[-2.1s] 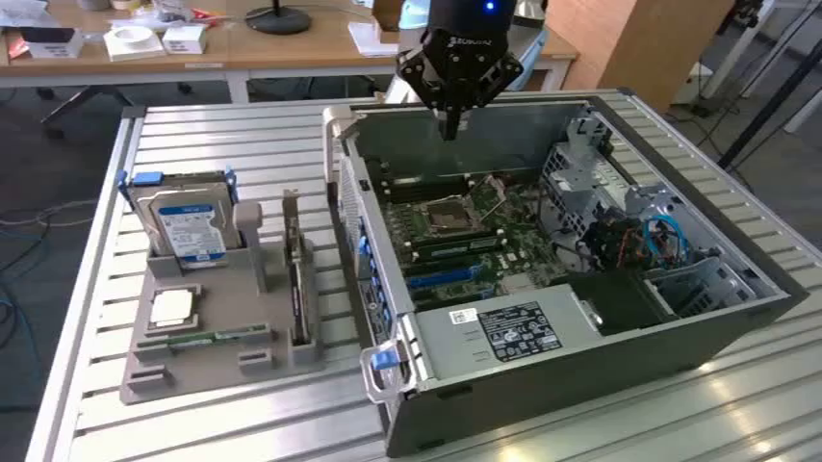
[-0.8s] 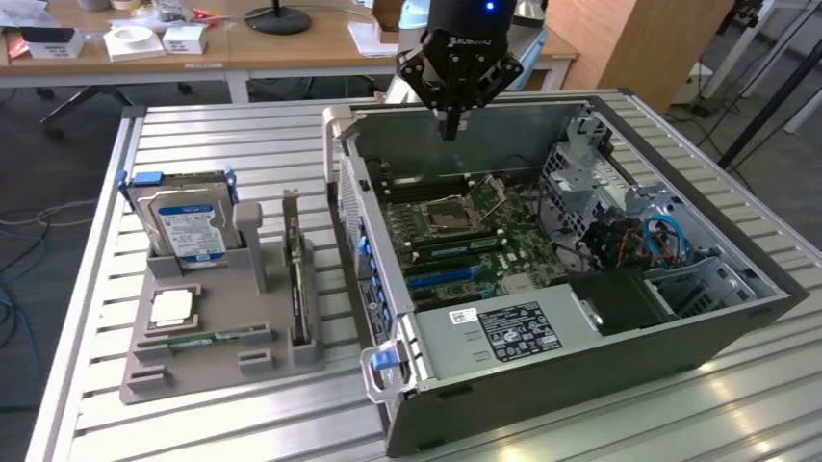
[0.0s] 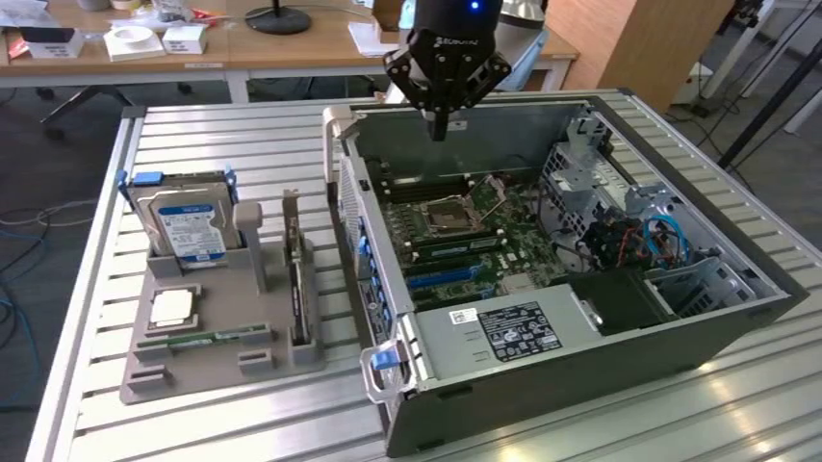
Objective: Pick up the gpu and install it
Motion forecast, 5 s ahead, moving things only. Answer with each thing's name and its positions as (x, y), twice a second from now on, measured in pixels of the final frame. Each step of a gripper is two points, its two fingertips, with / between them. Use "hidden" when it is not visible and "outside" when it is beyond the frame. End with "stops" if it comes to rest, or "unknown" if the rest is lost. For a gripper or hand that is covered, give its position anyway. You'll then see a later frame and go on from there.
gripper: (432, 136)/(432, 136) (418, 137)/(418, 137) (402, 137)/(402, 137) (384, 138)/(384, 138) (368, 138)/(368, 138) (356, 139)/(356, 139) (347, 139)/(346, 139) (336, 140)/(336, 140) (324, 141)/(324, 141) (310, 142)/(310, 142) (299, 143)/(298, 143)

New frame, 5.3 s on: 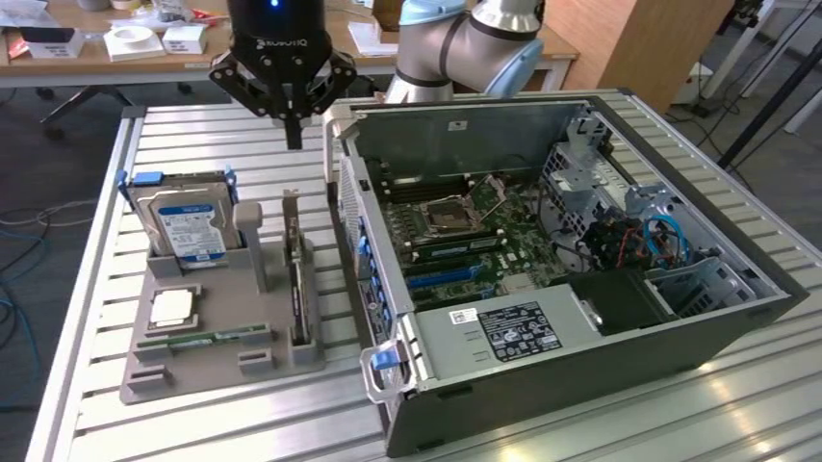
gripper: (292, 144)/(291, 144) (287, 144)/(286, 144) (286, 144)/(286, 144) (286, 146)/(286, 146) (287, 151)/(286, 151) (287, 156)/(287, 156) (287, 160)/(287, 160) (288, 164)/(287, 164) (288, 168)/(288, 168) (289, 172)/(289, 172) (289, 177)/(289, 177)

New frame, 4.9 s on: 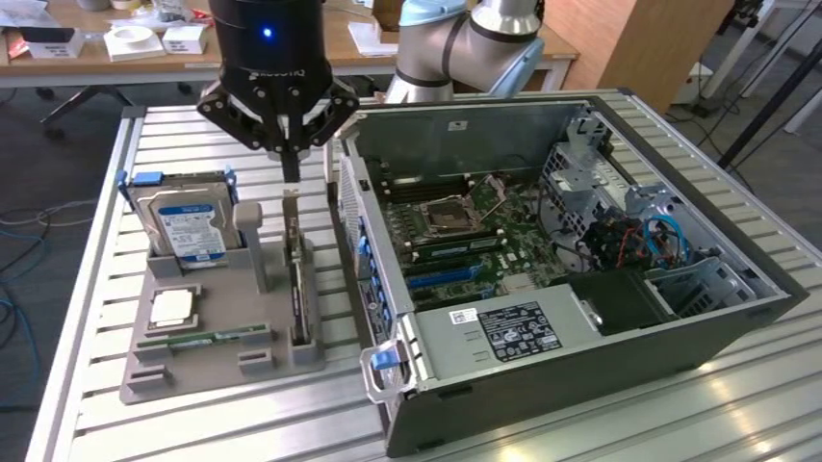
gripper: (289, 176)/(289, 176) (290, 180)/(290, 180) (290, 183)/(290, 183) (290, 183)/(290, 183) (290, 183)/(290, 183) (295, 183)/(285, 184) (304, 182)/(276, 184) (304, 182)/(276, 184) (304, 187)/(276, 189) stops

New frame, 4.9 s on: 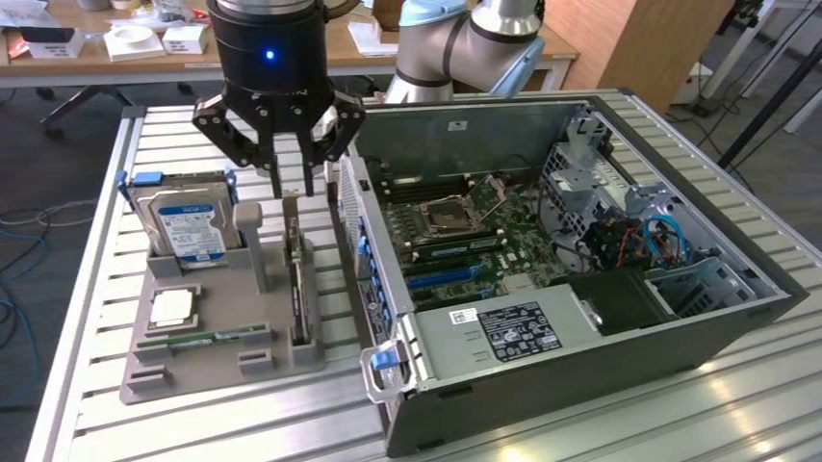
gripper: (305, 190)/(277, 192) (305, 195)/(278, 197) (305, 198)/(278, 199) (306, 200)/(279, 202) (306, 204)/(279, 206) (306, 207)/(280, 209) (307, 212)/(280, 214) (307, 218)/(281, 220) (307, 220)/(281, 222) stops

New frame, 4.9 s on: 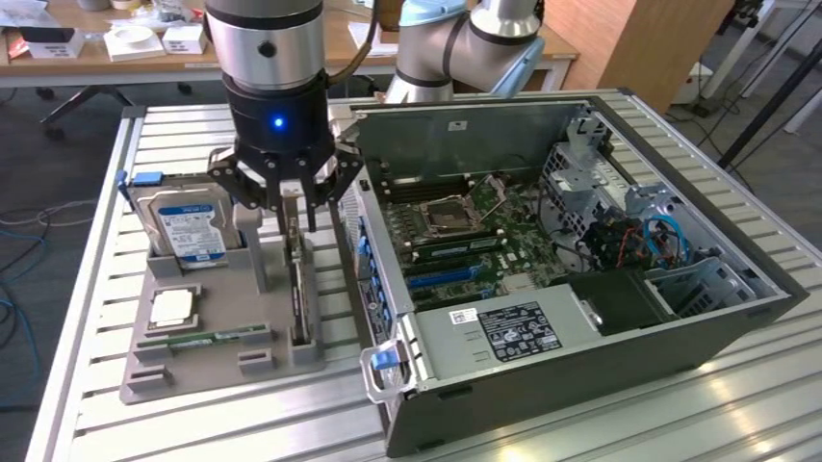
gripper: (308, 225)/(282, 227) (308, 227)/(283, 229) (308, 232)/(283, 234) (309, 235)/(284, 237) (309, 236)/(284, 238) (309, 239)/(284, 241) (309, 240)/(284, 242) (309, 243)/(285, 245) stops

